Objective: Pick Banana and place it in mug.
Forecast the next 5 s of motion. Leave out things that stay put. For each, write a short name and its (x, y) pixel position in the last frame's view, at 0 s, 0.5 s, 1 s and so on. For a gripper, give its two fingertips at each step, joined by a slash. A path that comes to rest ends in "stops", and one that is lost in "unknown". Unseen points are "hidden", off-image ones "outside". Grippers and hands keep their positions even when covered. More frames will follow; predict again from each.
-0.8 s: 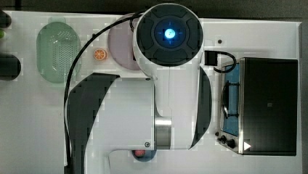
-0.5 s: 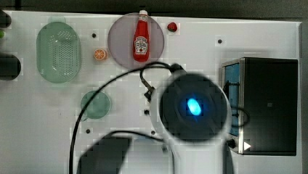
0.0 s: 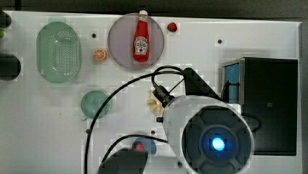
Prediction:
yellow peeled banana: (157, 104) (157, 104) (157, 104) (157, 104) (157, 104) hidden (166, 106) (167, 110) hidden hidden hidden
gripper: (187, 123)/(165, 98) (181, 115)/(162, 101) (178, 110)/(157, 105) (177, 112)/(158, 109) (171, 109)/(158, 108) (169, 109)/(161, 109) (175, 105)/(164, 104) (172, 109)/(159, 108) (121, 124)/(111, 123) (91, 123)/(81, 121) (93, 115)/(84, 112)

